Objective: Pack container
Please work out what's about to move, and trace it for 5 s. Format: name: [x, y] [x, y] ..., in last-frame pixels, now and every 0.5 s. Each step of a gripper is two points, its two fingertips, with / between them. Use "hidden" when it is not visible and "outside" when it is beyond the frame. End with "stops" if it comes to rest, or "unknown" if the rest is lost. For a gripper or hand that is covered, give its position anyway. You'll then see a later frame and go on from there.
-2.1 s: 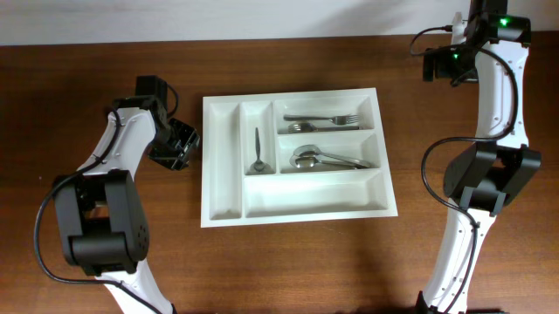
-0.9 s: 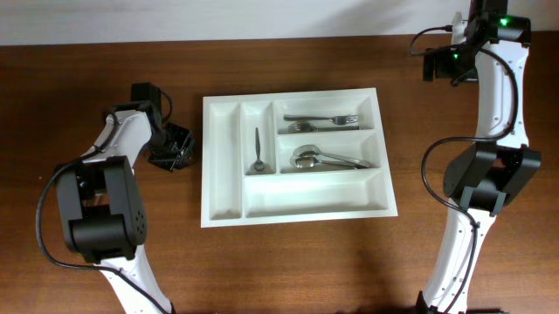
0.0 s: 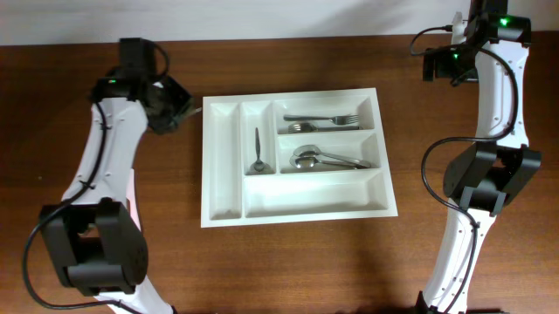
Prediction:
small metal teaspoon: [181, 116] [176, 113] [173, 111] [173, 111] [173, 111] [173, 111] [171, 117] [168, 122] stops
robot's left gripper: [181, 114]/[187, 107] [162, 124]/[177, 112] [150, 64]/[159, 60] [166, 67]/[166, 67] [170, 85]/[170, 85] [169, 92]/[169, 92] [157, 121]/[157, 121] [155, 134]/[156, 134] [134, 105]/[161, 108] [149, 130]/[173, 133] [156, 134]/[176, 136]

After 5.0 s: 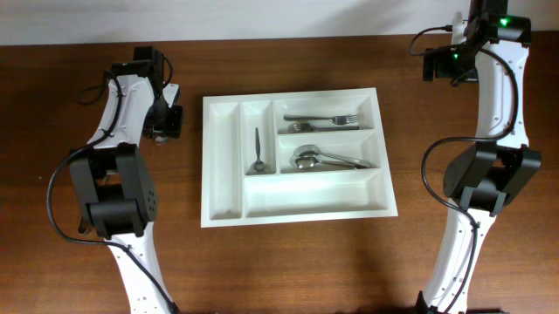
small metal teaspoon: [167, 123] [167, 123] [167, 123] [167, 123] [168, 122] [165, 112] [176, 100] [218, 108] [250, 115] [253, 125] [251, 139]
robot's left gripper: [156, 134]/[176, 136] [141, 138]/[161, 137] [150, 143]/[170, 143] [154, 143]/[168, 143] [157, 143]/[166, 143] [155, 133]/[164, 133] [158, 117]/[167, 117] [210, 125]/[218, 124] [246, 135]/[255, 134] [247, 136]/[256, 134] [250, 142]/[261, 139]

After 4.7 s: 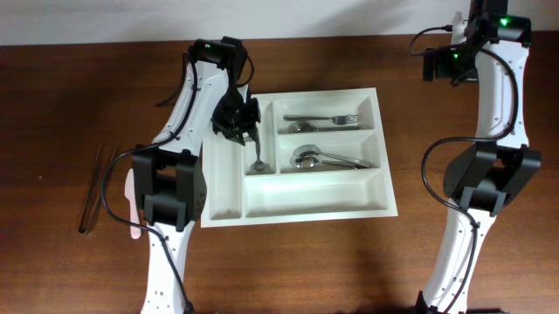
small metal teaspoon: [251, 131] [252, 144] stops
pale pink plastic knife: [133, 203] [133, 203] hidden [133, 203] [133, 203] [133, 203] [133, 203] [133, 203] [134, 203] [126, 179] [162, 145]
robot's left gripper: [247, 142]/[256, 140] [248, 142]/[266, 136] [187, 110]/[208, 104] [113, 110]/[128, 107] [73, 85]/[96, 82] [123, 160]/[140, 157] [129, 203]/[145, 199] [117, 210]/[139, 205] [128, 211]/[141, 208] [133, 206]/[135, 206] [169, 123]/[172, 123]

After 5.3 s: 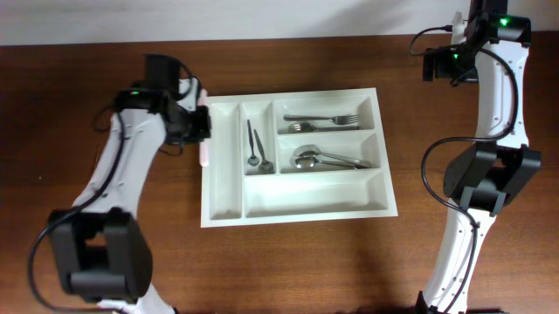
pale pink plastic knife: [204, 127] [228, 150] stops
long metal tongs: [96, 190] [96, 190] [96, 190] [96, 190] [98, 189] [103, 181] [110, 145] [211, 125] [288, 143] [294, 173] [301, 203]
robot's left gripper: [205, 135]/[208, 134] [209, 145]/[228, 145] [102, 149]/[128, 149] [82, 159]/[106, 159] [107, 176]/[127, 177] [119, 179]/[119, 179] [114, 140]/[114, 140] [245, 93]/[245, 93] [319, 142]/[319, 142] [314, 177]/[314, 177] [309, 175]/[313, 192]

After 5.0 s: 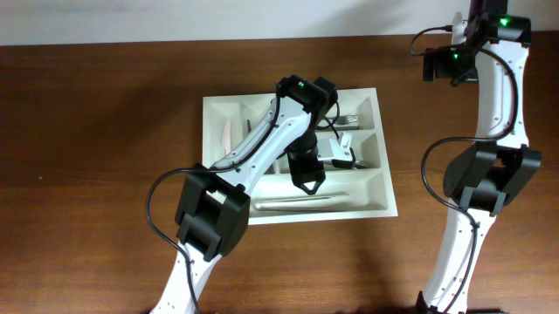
robot's left gripper: [309, 175]/[313, 192] [245, 73]/[265, 86] [124, 63]/[171, 62] stops
robot's right gripper: [425, 75]/[466, 76] [425, 75]/[466, 76] [425, 75]/[466, 76] [425, 75]/[466, 76] [488, 10]/[548, 12] [546, 72]/outside [497, 156]/outside [433, 176]/[481, 184] [415, 181]/[460, 186] [408, 183]/[453, 186] [400, 190]/[446, 191]

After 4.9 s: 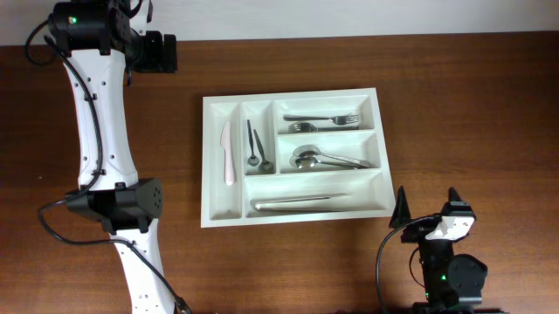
robot's left gripper: [125, 63]/[172, 62] [125, 63]/[172, 62] [123, 54]/[174, 55] [20, 126]/[118, 146] [27, 223]/[113, 225] [96, 210]/[157, 206] [132, 200]/[183, 200] [140, 200]/[188, 200] [130, 202]/[178, 198] stops

